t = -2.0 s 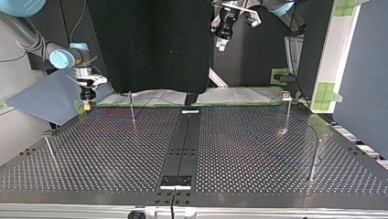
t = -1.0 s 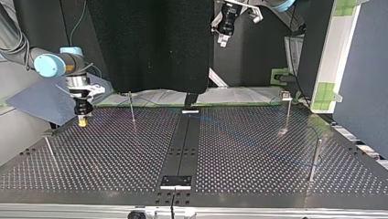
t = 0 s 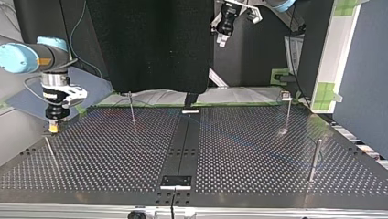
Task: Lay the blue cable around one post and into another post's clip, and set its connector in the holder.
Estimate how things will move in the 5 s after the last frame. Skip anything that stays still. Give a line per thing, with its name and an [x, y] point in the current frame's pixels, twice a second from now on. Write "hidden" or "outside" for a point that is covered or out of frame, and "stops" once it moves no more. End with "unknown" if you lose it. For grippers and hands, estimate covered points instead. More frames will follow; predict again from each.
robot's right gripper: [58, 126] [57, 109] [49, 109] [45, 116] [49, 119] [45, 121] [49, 123] [50, 127] stops

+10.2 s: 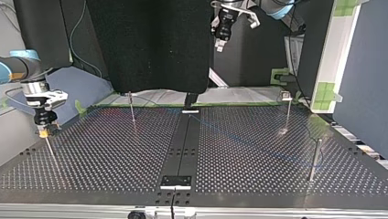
robot's right gripper: [49, 130] [52, 132] [52, 132] [50, 131] [48, 131] [46, 131] [44, 131] [39, 129] [34, 125] [27, 117] [29, 115]

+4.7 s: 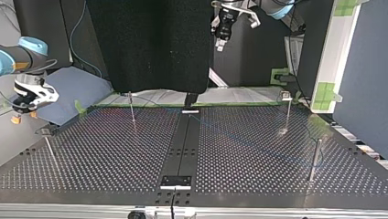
robot's left gripper: [219, 48] [219, 47] [219, 47] [219, 58] [227, 58] [228, 58] [231, 58] stops
robot's right gripper: [24, 117] [43, 109] [75, 104] [104, 101] [129, 87] [149, 78] [161, 70] [162, 67] [164, 63] stops

